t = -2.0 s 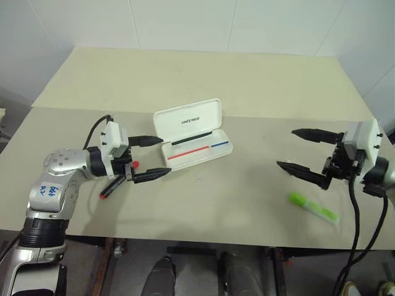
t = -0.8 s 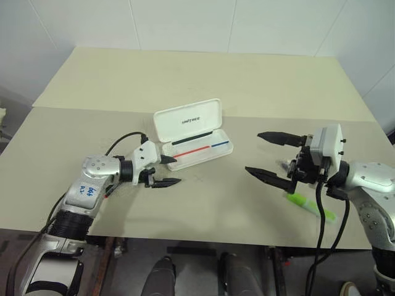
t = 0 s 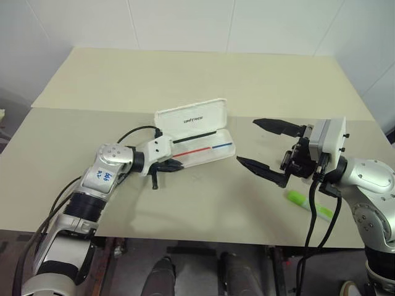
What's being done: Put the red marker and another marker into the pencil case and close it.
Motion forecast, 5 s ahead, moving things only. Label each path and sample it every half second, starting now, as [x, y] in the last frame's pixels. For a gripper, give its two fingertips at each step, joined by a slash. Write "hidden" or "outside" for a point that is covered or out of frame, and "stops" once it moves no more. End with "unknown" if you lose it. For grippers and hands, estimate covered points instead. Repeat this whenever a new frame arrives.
white pencil case: [195, 134] [201, 146] [202, 159] stops
black marker with red cap: [120, 179] [120, 179] [120, 179] [120, 179] [120, 179] [120, 179] [120, 179] [120, 179] [126, 173] [147, 165] [175, 183]
left gripper: [182, 163]/[184, 168] [184, 175]/[185, 178] [180, 186]/[181, 191] [176, 184]/[177, 193] [174, 177]/[173, 192] [148, 178]/[154, 193] [121, 178]/[135, 194] [109, 178]/[127, 194] [120, 176]/[126, 180] [138, 169]/[143, 175] [164, 181]/[167, 190]
right gripper: [252, 121]/[236, 157] [267, 150]/[256, 183] [269, 151]/[258, 184] [266, 150]/[255, 182] [262, 147]/[250, 179] [254, 146]/[244, 178] [246, 144]/[238, 177] [243, 142]/[235, 176] stops

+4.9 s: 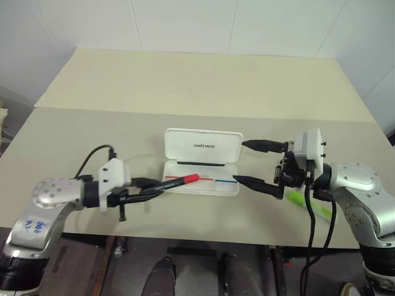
black marker with red cap: [172, 184] [188, 179] [191, 171] [194, 170] [197, 168] [198, 169] [198, 169] [196, 168] stops
green highlighter: [314, 208] [314, 208] [314, 208] [314, 208] [314, 208] [314, 208] [314, 208] [307, 199] [260, 181] [207, 168] [184, 184]
left gripper: [160, 182]/[164, 192] [178, 175]/[179, 184] [183, 166]/[184, 175] [187, 164]/[187, 185] [191, 162]/[189, 194] [173, 154]/[174, 188] [169, 152]/[169, 186] [167, 149]/[167, 184] [157, 151]/[157, 185] [144, 149]/[147, 182] [143, 146]/[147, 179]
right gripper: [241, 143]/[233, 176] [246, 144]/[234, 176] [252, 146]/[238, 178] [262, 144]/[246, 174] [272, 141]/[254, 170] [309, 189]/[290, 207] [329, 202]/[312, 218] [320, 200]/[310, 210] [271, 180]/[266, 191] [217, 165]/[215, 178] [193, 181]/[191, 192]

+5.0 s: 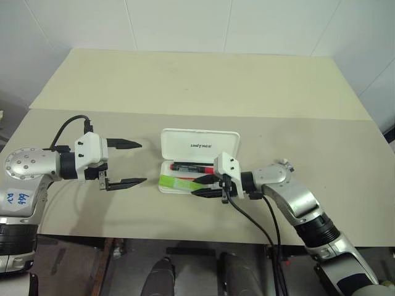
small grey and white eraser: [287, 166] [287, 166] [287, 166] hidden hidden hidden [286, 165] [259, 168] [234, 178] [226, 184] [221, 188]
left gripper: [143, 146]/[147, 179] [144, 144]/[149, 178] [145, 144]/[151, 177] [148, 144]/[154, 177] [154, 146]/[158, 179] [156, 145]/[161, 178] [158, 144]/[163, 177] [157, 143]/[161, 176] [149, 145]/[152, 178] stops
right gripper: [193, 181]/[191, 192] [191, 178]/[191, 189] [190, 173]/[189, 193] [200, 162]/[197, 187] [250, 155]/[244, 177] [266, 158]/[260, 172] [281, 160]/[276, 168] [259, 165]/[256, 172] [234, 175]/[232, 183] [226, 181]/[224, 189] [221, 173]/[219, 193]

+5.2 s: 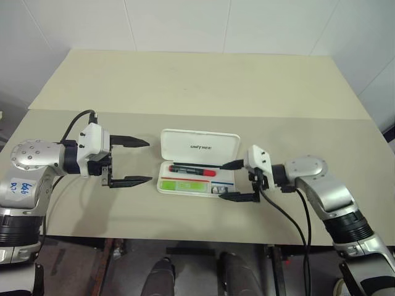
white pencil case: [199, 163] [199, 163] [199, 163] [199, 163] [199, 163] [199, 167] [199, 175] [198, 179] stops
left gripper: [150, 144]/[152, 178] [152, 145]/[156, 177] [154, 146]/[155, 156] [147, 122]/[148, 124] [147, 115]/[148, 118] [164, 132]/[165, 135] [169, 156]/[169, 158] [176, 179]/[176, 181] [178, 181]/[178, 183] [180, 182]/[180, 185] [168, 163]/[172, 175]
right gripper: [219, 167]/[218, 195] [258, 154]/[250, 183] [272, 145]/[260, 174] [266, 144]/[255, 172] [263, 141]/[252, 170] [262, 141]/[250, 170] [262, 142]/[250, 170] [261, 142]/[248, 170] [259, 143]/[246, 171] [257, 144]/[244, 172] [266, 143]/[252, 171]

